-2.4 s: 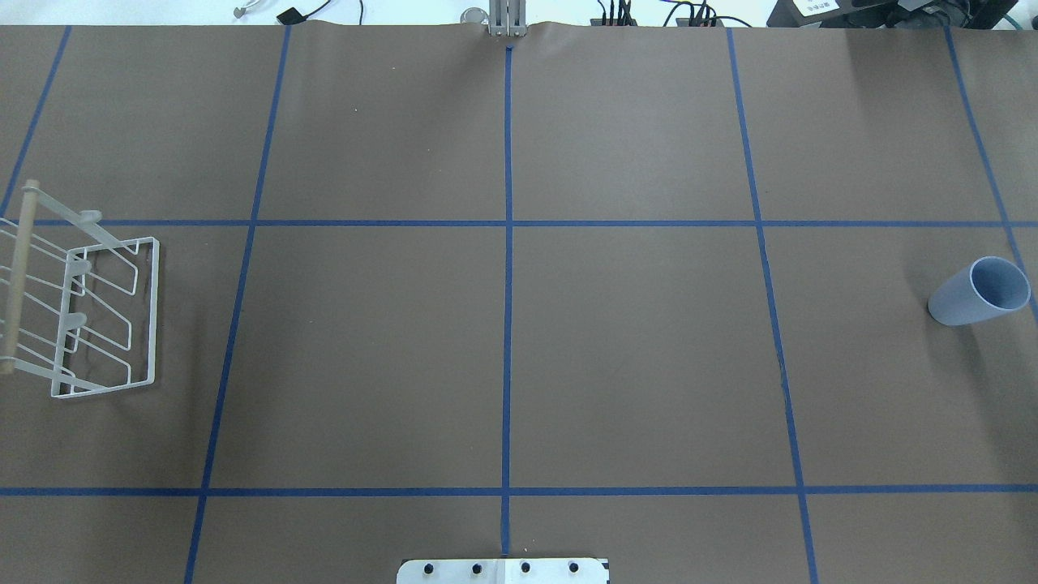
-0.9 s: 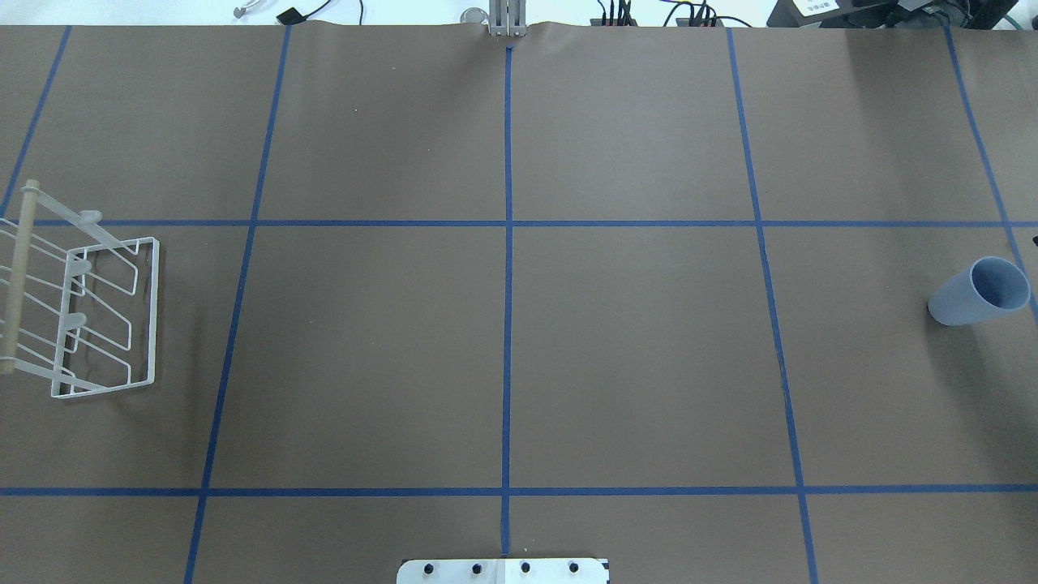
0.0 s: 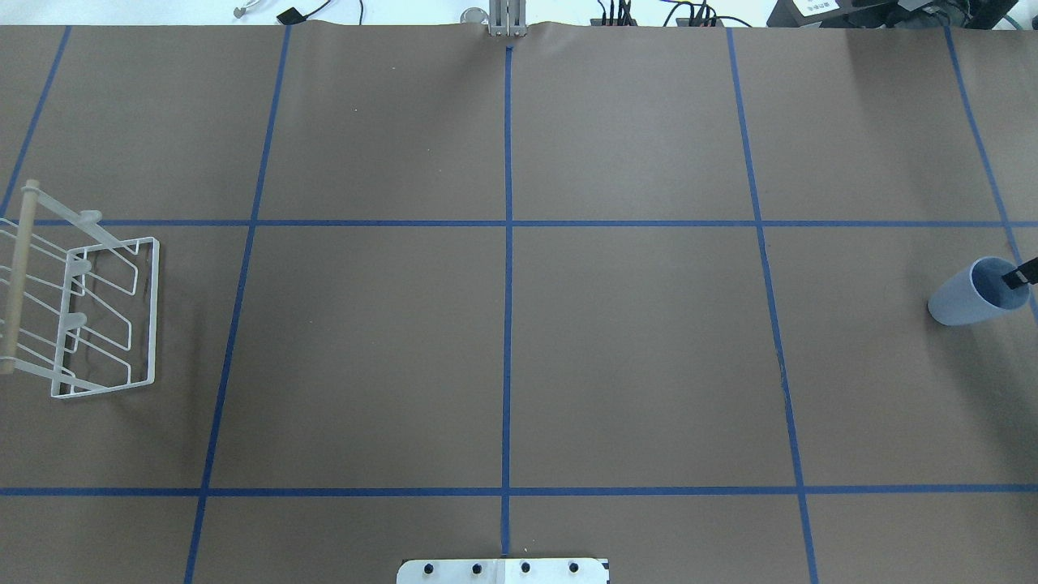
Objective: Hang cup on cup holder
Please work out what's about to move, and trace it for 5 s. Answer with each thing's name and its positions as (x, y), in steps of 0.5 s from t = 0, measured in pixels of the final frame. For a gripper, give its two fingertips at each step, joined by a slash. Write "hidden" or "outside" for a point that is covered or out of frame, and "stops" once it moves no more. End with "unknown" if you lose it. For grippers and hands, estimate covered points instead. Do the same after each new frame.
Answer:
light blue cup: (978, 292) (977, 289) (971, 270) (941, 228) (911, 185) (881, 142) (853, 109) (837, 119) (802, 138) (709, 202) (637, 277)
robot's left gripper: outside outside outside outside outside (58, 101)/(103, 122) (177, 134)/(209, 130) (265, 181)/(290, 156) (321, 232)/(336, 196) (376, 306)/(377, 268) (445, 369)/(429, 328)
robot's right gripper: (1019, 286)/outside (1011, 280)/(1024, 272) (1009, 256)/(1011, 255) (998, 211)/(1000, 210) (948, 161)/(950, 160) (923, 131)/(924, 130) (900, 101)/(902, 101) (890, 101)/(891, 101) (847, 135)/(847, 136) (745, 201)/(744, 201) (663, 278)/(662, 278)

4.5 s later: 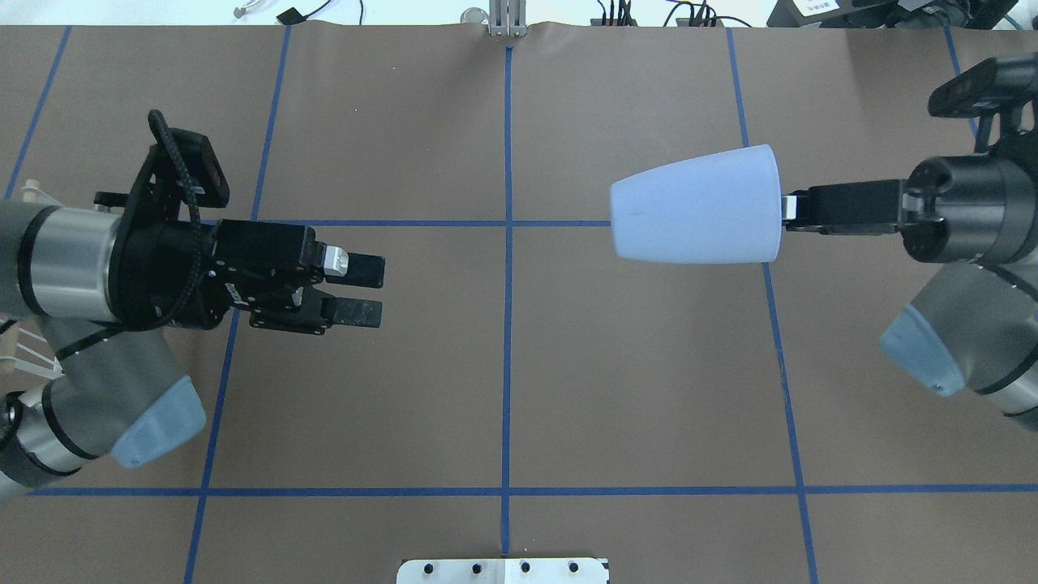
light blue cup: (701, 208) (631, 283) (569, 354) (550, 358) (523, 372) (510, 376) (508, 373) (509, 370) (503, 370) (497, 370) (489, 360)
robot's left gripper: (382, 312)/(382, 274) (449, 372)/(432, 330) (459, 370)/(441, 325) (462, 364)/(450, 320) (464, 365)/(452, 321) (469, 375)/(457, 331) (471, 378)/(458, 336) (475, 377)/(465, 340) (473, 376)/(463, 345) (467, 378)/(454, 348) (460, 368)/(445, 338)
robot's right gripper: (736, 207)/(735, 208) (656, 285)/(655, 285) (604, 344)/(603, 343) (588, 348)/(587, 347) (562, 365)/(561, 364) (550, 364)/(550, 363) (550, 363)/(550, 362) (550, 359)/(550, 358) (548, 357)/(546, 348) (615, 340)/(610, 325) (708, 260)/(721, 259)

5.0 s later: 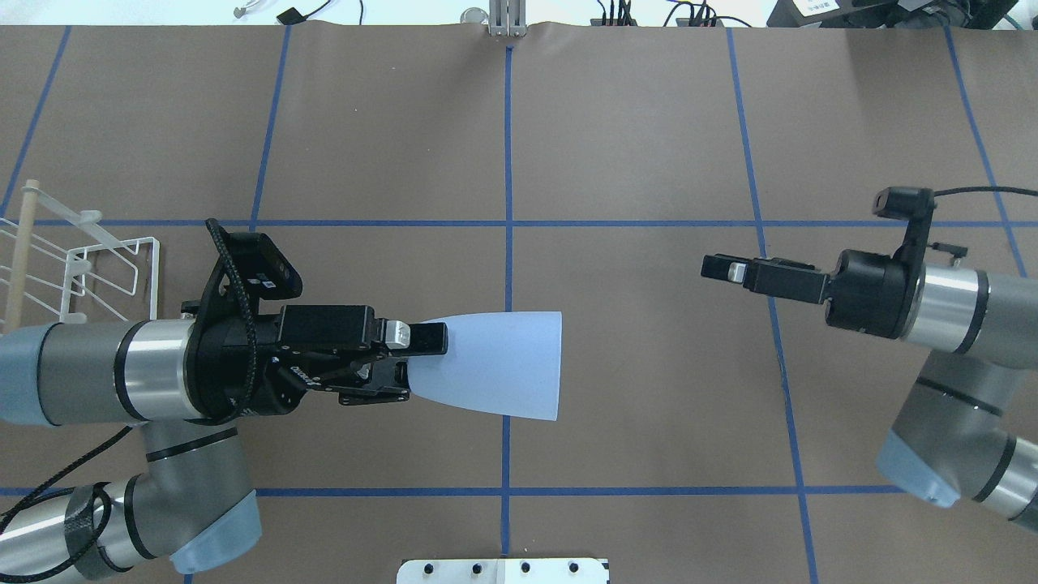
light blue cup: (490, 363) (473, 305) (468, 267) (391, 246) (269, 242) (166, 248) (104, 243) (68, 213) (69, 176) (65, 171) (75, 182)
robot's left gripper: (460, 370)/(445, 340) (443, 315)/(432, 284) (430, 271)/(442, 246) (351, 237)/(389, 223) (210, 211)/(264, 216) (118, 229)/(176, 242) (57, 224)/(115, 242) (29, 187)/(84, 206) (40, 145)/(91, 161) (41, 144)/(87, 159) (56, 156)/(100, 167)
robot's right gripper: (703, 265)/(714, 263) (838, 184)/(867, 194) (968, 175)/(1011, 180) (1036, 201)/outside outside outside outside outside stops

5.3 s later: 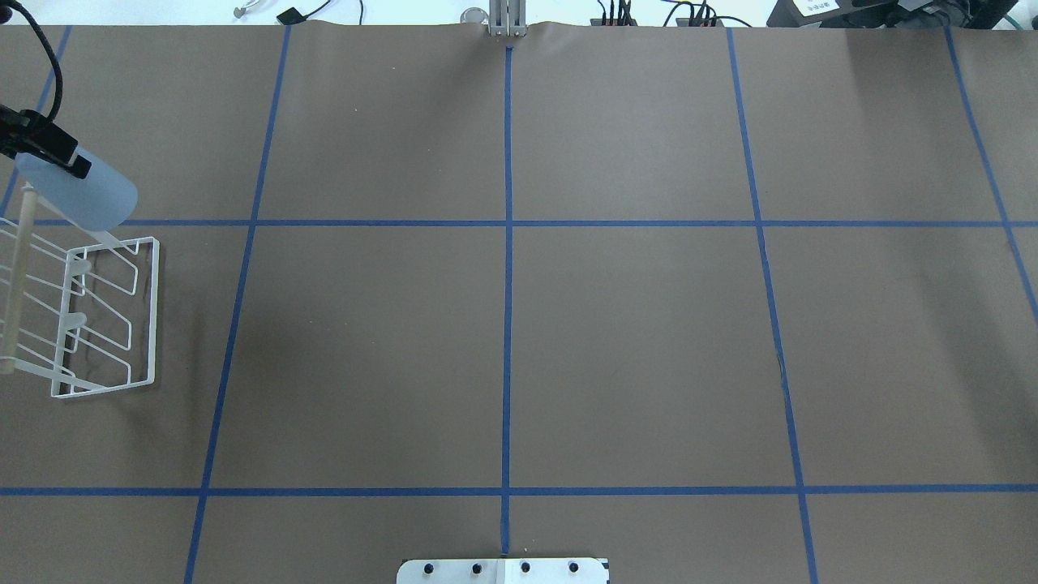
light blue cup: (80, 188) (74, 186) (62, 183) (75, 196) (88, 208) (104, 214) (113, 220) (118, 227) stops
robot's left gripper: (56, 165)/(99, 175) (51, 166)/(94, 176) (38, 163)/(83, 174) (45, 177)/(90, 188) (65, 187)/(109, 198) (88, 199)/(130, 208) (92, 195)/(137, 207) (80, 174)/(136, 189) outside/(18, 149) outside outside

